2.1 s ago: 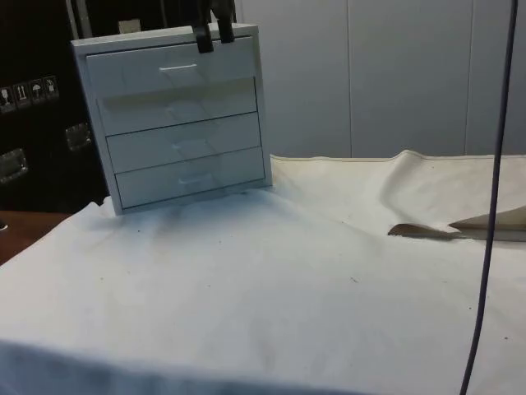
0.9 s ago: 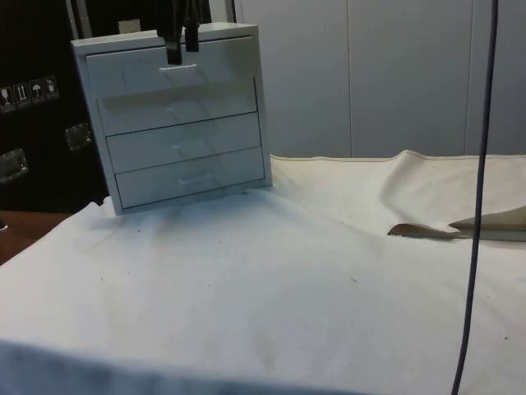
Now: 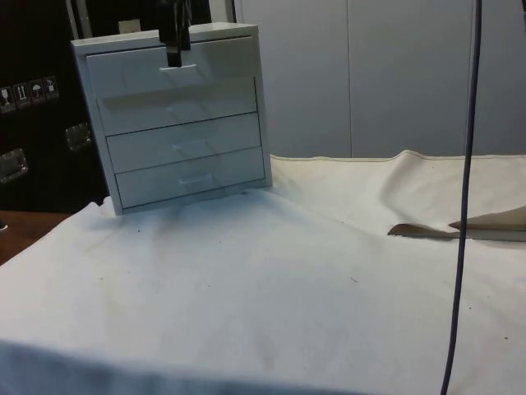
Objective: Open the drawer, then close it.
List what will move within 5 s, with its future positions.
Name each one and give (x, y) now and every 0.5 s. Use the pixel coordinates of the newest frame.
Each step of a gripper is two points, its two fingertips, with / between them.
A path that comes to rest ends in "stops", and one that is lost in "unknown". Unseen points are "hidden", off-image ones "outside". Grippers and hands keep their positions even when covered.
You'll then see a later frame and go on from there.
black two-finger gripper: (175, 66)/(185, 50) (175, 67)/(182, 49) (175, 72)/(180, 52) (174, 76)/(178, 55) (173, 81)/(175, 58) (178, 86)/(174, 60) (183, 91)/(174, 61) (188, 93)/(174, 61) (194, 96)/(177, 63) (197, 100)/(179, 67) (192, 96)/(180, 72)

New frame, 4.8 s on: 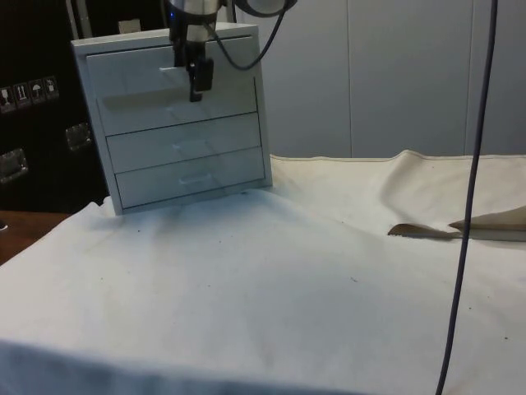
white drawer with handle: (172, 67) (173, 70) (175, 69) (178, 72) (182, 77) (183, 80) (183, 83) (183, 86) stops
black two-finger gripper: (196, 100)/(180, 67) (188, 91)/(182, 77) (189, 83)/(186, 72) (192, 87)/(189, 77) (199, 94)/(196, 83) (204, 102)/(197, 83) (209, 110)/(197, 82) (214, 119)/(197, 80) (218, 139)/(199, 98) (221, 162)/(202, 120) (215, 150)/(205, 132)

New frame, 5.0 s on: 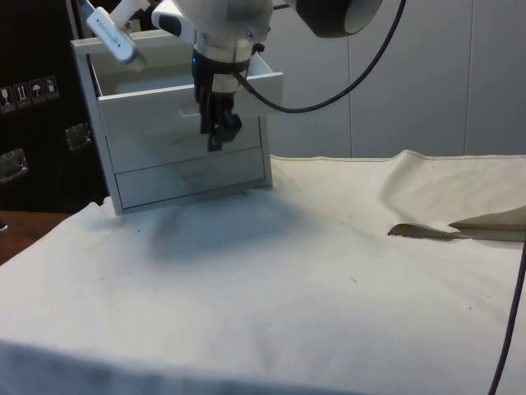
white drawer with handle: (184, 89) (184, 89) (184, 89) (183, 86) (180, 80) (177, 72) (175, 69) (173, 67) stops
black two-finger gripper: (215, 150)/(205, 132) (210, 134)/(208, 125) (208, 116)/(205, 108) (203, 102)/(201, 94) (198, 87)/(196, 80) (191, 71)/(190, 65) (187, 66)/(186, 60) (182, 62)/(182, 57) (180, 63)/(180, 57) (179, 61)/(179, 55) (180, 54)/(180, 49)

